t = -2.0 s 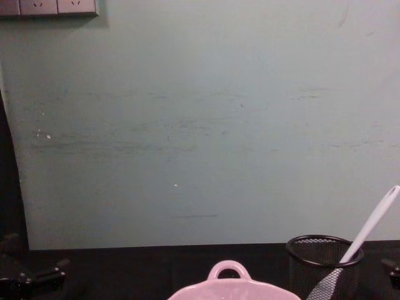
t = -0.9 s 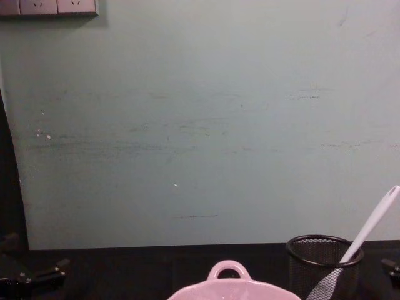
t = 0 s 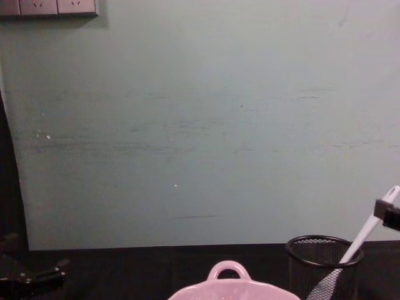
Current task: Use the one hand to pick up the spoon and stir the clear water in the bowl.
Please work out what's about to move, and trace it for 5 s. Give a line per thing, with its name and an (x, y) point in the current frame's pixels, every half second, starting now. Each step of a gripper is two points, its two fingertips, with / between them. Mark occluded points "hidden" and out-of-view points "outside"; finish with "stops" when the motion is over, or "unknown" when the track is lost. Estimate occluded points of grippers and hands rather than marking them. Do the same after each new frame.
white silicone spatula: (351, 253) (351, 253) (351, 253) (351, 253) (351, 253) (348, 252) (346, 251) (341, 207) (325, 154) (263, 173) (223, 220)
robot's right gripper: (379, 207)/outside (364, 189)/outside (351, 194)/(395, 220) (346, 195)/(391, 219) (354, 199)/(382, 215) (366, 205)/(374, 209) (364, 202)/(371, 205) (351, 151)/(357, 153) (328, 95)/(333, 95) (245, 98)/(250, 98) (205, 169)/(211, 167)

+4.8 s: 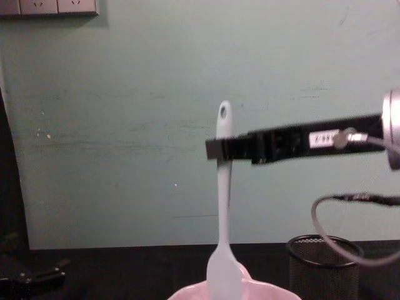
white silicone spatula: (224, 214) (223, 230) (222, 245) (218, 262) (201, 284) (193, 281) (223, 266) (213, 272) (207, 277) (222, 268) (237, 259)
robot's right gripper: (211, 151)/(217, 150) (206, 192)/(212, 190) (206, 188)/(211, 186) (210, 194)/(215, 192) (188, 217)/(193, 213) (165, 219)/(172, 216) (200, 207)/(206, 204) (215, 215)/(220, 211) (158, 213)/(165, 210) (167, 203)/(174, 200) (215, 193)/(221, 191)

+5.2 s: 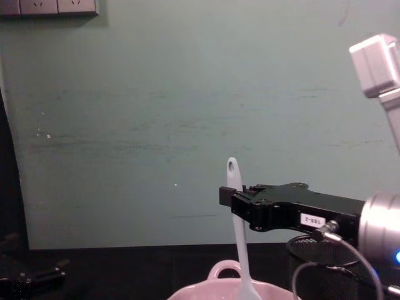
white silicone spatula: (243, 256) (208, 277) (184, 277) (220, 256) (240, 262) (229, 260) (218, 259) (215, 258) (226, 259) (194, 267) (196, 255)
robot's right gripper: (225, 194)/(231, 191) (194, 208)/(201, 205) (164, 208)/(171, 205) (203, 195)/(210, 192) (222, 197)/(228, 194) (162, 213)/(169, 210) (168, 204)/(175, 202) (212, 190)/(218, 187) (219, 188)/(226, 186) (167, 204)/(175, 201) (173, 186)/(179, 183)

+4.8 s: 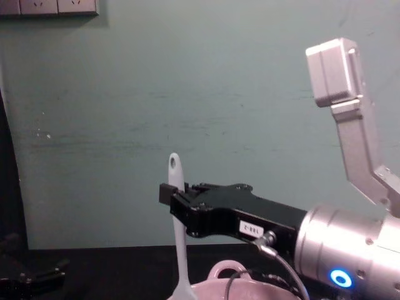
white silicone spatula: (182, 257) (217, 252) (247, 252) (219, 270) (196, 270) (217, 263) (240, 262) (232, 284) (211, 286) (215, 268) (231, 264)
robot's right gripper: (165, 190)/(172, 188) (196, 185)/(202, 182) (233, 192)/(239, 189) (204, 200)/(211, 197) (179, 203)/(186, 201) (191, 196)/(198, 194) (233, 198)/(239, 195) (231, 214)/(238, 211) (192, 219)/(199, 216) (188, 202)/(195, 199) (222, 202)/(228, 199)

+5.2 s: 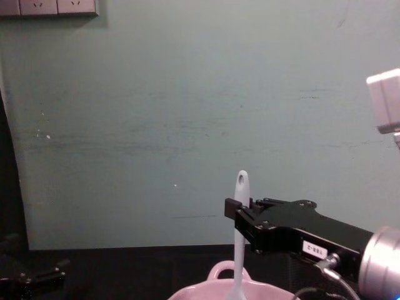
white silicone spatula: (238, 268) (229, 264) (251, 234) (283, 189) (325, 165) (347, 181) (344, 201) (341, 221) (341, 241) (339, 249) (336, 255)
robot's right gripper: (230, 206)/(236, 203) (223, 196)/(230, 193) (243, 166)/(250, 165) (285, 111)/(292, 112) (343, 97)/(350, 100) (367, 117)/(373, 120) (361, 140)/(368, 143) (355, 162)/(361, 165) (358, 187)/(364, 190) (356, 197)/(362, 200) (352, 204)/(358, 208)

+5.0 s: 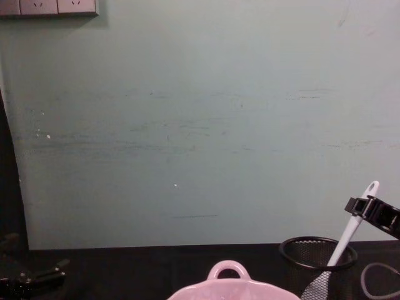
white silicone spatula: (336, 255) (338, 254) (343, 253) stops
robot's right gripper: (352, 204)/(358, 208) (352, 203)/(358, 206) (359, 203)/(365, 206) (359, 205)/(366, 208) (349, 201)/(371, 210) (339, 199)/(384, 215) (356, 208)/outside (391, 251)/outside outside outside outside

